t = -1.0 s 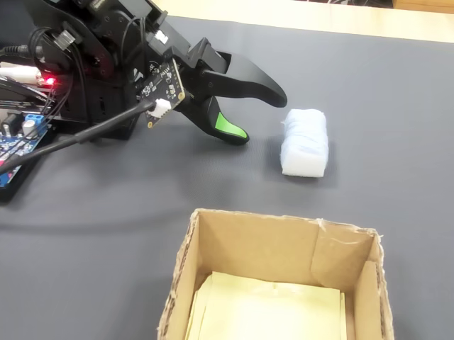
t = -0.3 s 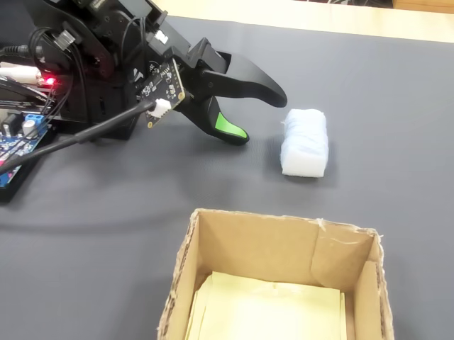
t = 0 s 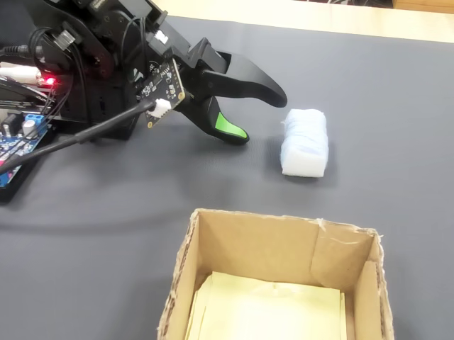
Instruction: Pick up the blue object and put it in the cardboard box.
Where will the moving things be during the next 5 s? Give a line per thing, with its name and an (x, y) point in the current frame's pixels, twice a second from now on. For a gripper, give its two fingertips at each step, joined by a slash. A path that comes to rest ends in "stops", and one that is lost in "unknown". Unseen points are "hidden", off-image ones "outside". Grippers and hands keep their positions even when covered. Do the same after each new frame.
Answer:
light blue foam block: (305, 143) (305, 143) (305, 143) (305, 143) (305, 143) (305, 143) (305, 143) (305, 143) (304, 145) (323, 137) (341, 129)
black robot gripper: (246, 140)/(284, 104) (246, 140)/(284, 104) (246, 140)/(284, 104) (246, 140)/(284, 104) (246, 140)/(284, 104) (246, 140)/(284, 104) (236, 140)/(282, 114) (265, 128)/(318, 108) (277, 147)/(330, 138) (303, 144)/(350, 127) (328, 138)/(371, 112)

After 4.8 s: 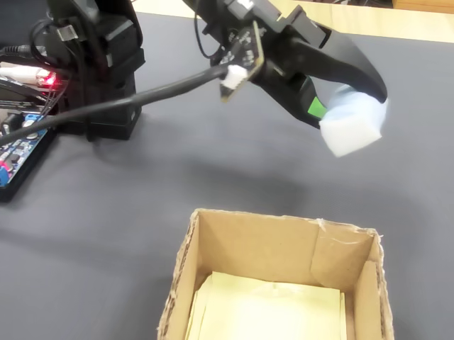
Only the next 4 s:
light blue foam block: (354, 119) (323, 143) (266, 255) (284, 300) (288, 318) stops
black robot gripper: (333, 128)/(383, 100) (319, 154)/(353, 130) (272, 248)/(288, 253) (339, 163)/(366, 127) (346, 86)/(379, 31) (293, 97)/(328, 52) (256, 131)/(292, 97) (248, 136)/(285, 103) (248, 136)/(285, 103)

